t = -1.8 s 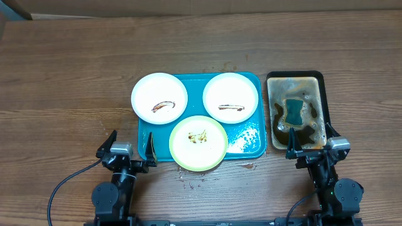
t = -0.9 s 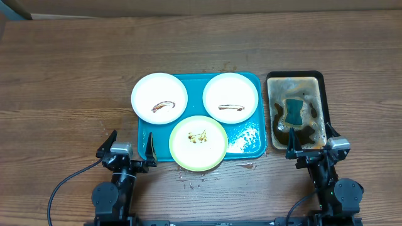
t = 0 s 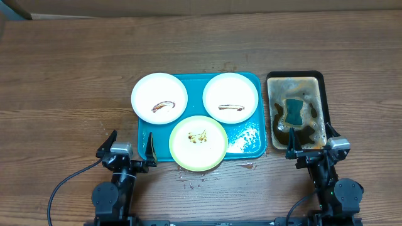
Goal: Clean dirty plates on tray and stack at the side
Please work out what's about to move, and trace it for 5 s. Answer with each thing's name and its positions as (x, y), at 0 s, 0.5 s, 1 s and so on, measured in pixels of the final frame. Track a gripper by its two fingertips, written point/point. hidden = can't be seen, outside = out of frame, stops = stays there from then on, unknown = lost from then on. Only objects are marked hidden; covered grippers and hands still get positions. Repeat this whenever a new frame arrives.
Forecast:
robot's left gripper: (117, 131)/(150, 133) (117, 131)/(150, 133) (118, 132)/(150, 134) (114, 137)/(148, 136) (116, 134)/(149, 131) (152, 132)/(176, 133) (163, 151)/(181, 150) (170, 150)/(175, 150) (171, 148)/(173, 148) stops
robot's right gripper: (292, 129)/(325, 125) (292, 129)/(325, 125) (291, 129)/(323, 127) (295, 123)/(327, 125) (293, 116)/(326, 120) (292, 116)/(324, 121) (292, 116)/(324, 121) (292, 116)/(324, 121) (292, 116)/(324, 121) (296, 111)/(321, 114) (288, 105)/(308, 109)

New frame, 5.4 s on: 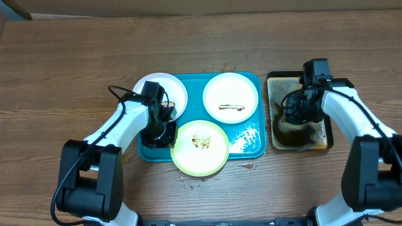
green and yellow sponge: (293, 112) (293, 113) (292, 116) (292, 116) (292, 116) (290, 122) (293, 118) (290, 113) (265, 111) (210, 127) (191, 137)
robot's right gripper: (289, 113)/(304, 116) (291, 114)/(301, 116) (295, 119)/(296, 119) (293, 117)/(293, 117) (292, 120)/(293, 120) (293, 117)/(293, 117) (299, 106)/(299, 106) (301, 108)/(301, 108) (274, 110)/(274, 110) (208, 129)/(208, 128) (194, 139)/(194, 139)

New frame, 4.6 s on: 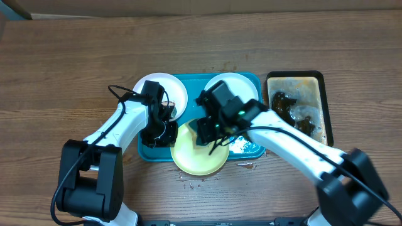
yellow-green plate: (200, 148) (200, 147) (201, 147) (199, 145) (193, 138) (187, 131) (181, 121) (186, 107) (180, 101) (171, 98) (161, 95)
green and yellow sponge: (199, 131) (190, 138) (205, 140) (226, 136) (256, 122) (286, 108) (295, 113) (291, 120) (291, 117) (292, 111) (294, 105)
robot's left gripper: (172, 146)/(172, 146) (172, 146)/(172, 146) (173, 146)/(173, 146) (174, 146)/(174, 146) (173, 146)/(173, 146) (160, 128)/(160, 128) (153, 114)/(153, 114) (163, 108)/(163, 108) (163, 105)/(163, 105) (159, 106)/(159, 106) (129, 96)/(129, 96)
robot's right gripper: (201, 133)/(202, 133) (194, 139)/(194, 139) (203, 141)/(203, 141) (222, 141)/(222, 141) (237, 116)/(237, 116) (292, 102)/(292, 102) (301, 111)/(301, 111) (294, 121)/(294, 121) (290, 122)/(290, 122) (291, 125)/(291, 125) (297, 106)/(297, 106)

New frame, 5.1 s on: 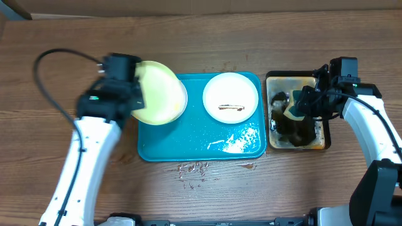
yellow-green plate: (154, 93) (95, 88) (90, 102) (90, 107) stops
white plate with curved stain: (160, 99) (160, 99) (160, 99) (160, 99) (160, 99) (160, 99) (161, 101) (163, 106) (166, 112) (171, 121) (175, 126)
green and yellow sponge: (295, 105) (296, 109) (296, 111) (295, 112) (295, 113) (296, 114) (296, 115) (296, 117) stops
robot's left gripper: (119, 96)/(119, 96) (65, 103)/(65, 103) (65, 121)/(65, 121) (73, 123)/(82, 110) (121, 86)/(138, 81) (119, 67)/(140, 68) (127, 85)/(140, 86) (130, 98)/(139, 98) (136, 104)/(136, 104) (147, 128)/(147, 128) (147, 130)/(147, 130)
robot's right gripper: (298, 107)/(298, 107) (299, 111)/(299, 111) (299, 111)/(299, 111) (299, 112)/(299, 112) (299, 114)/(299, 114) (299, 115)/(299, 115) (299, 116)/(299, 116) (299, 118)/(299, 118) (299, 119)/(299, 119) (303, 117)/(303, 117) (299, 120)/(299, 120)

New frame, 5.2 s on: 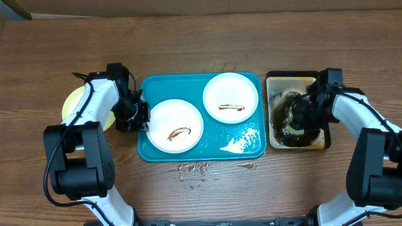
green and yellow sponge: (294, 121) (296, 107) (282, 107) (249, 110) (189, 116) (171, 125) (172, 131) (178, 134) (185, 134) (192, 134) (192, 134)
robot's left gripper: (147, 130)/(147, 130) (147, 130)/(147, 130) (147, 130)/(147, 130) (147, 130)/(147, 130) (147, 130)/(147, 130) (148, 130)/(148, 130) (148, 130)/(148, 130) (148, 133)/(148, 133) (145, 135)/(146, 135) (151, 123)/(165, 118) (151, 122)/(165, 120)
robot's right gripper: (297, 122)/(297, 122) (299, 105)/(299, 105) (290, 107)/(290, 107) (251, 109)/(251, 109) (180, 123)/(180, 123) (171, 126)/(171, 126) (168, 135)/(168, 135) (185, 130)/(185, 130) (194, 116)/(194, 116) (193, 134)/(193, 134) (196, 135)/(196, 135)

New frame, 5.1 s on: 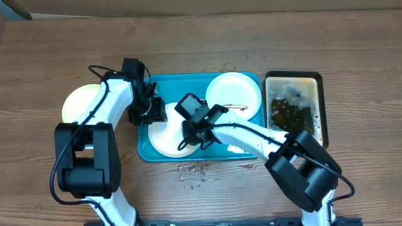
white plate with curved stain: (177, 130) (176, 131) (176, 131) (177, 131) (178, 131) (180, 128) (182, 126) (181, 122) (171, 117) (161, 113) (158, 112)
green and yellow sponge: (192, 134) (192, 134) (192, 134) (192, 134) (192, 134) (188, 130) (194, 126) (204, 113) (247, 105) (289, 106) (294, 108)
robot's left gripper: (151, 122)/(165, 120) (149, 129)/(161, 127) (147, 133)/(157, 131) (146, 121)/(156, 121) (151, 126)/(156, 126) (156, 128)/(156, 128) (157, 128)/(157, 128) (156, 127)/(156, 127) (142, 112)/(142, 112) (135, 114)/(136, 114) (142, 99)/(142, 99)
robot's right gripper: (197, 135)/(197, 135) (197, 135)/(197, 135) (197, 136)/(197, 136) (198, 136)/(198, 136) (197, 135)/(197, 135) (185, 131)/(185, 131) (203, 120)/(203, 120) (200, 124)/(201, 124) (260, 99)/(260, 99) (298, 101)/(299, 101) (296, 105)/(296, 105)

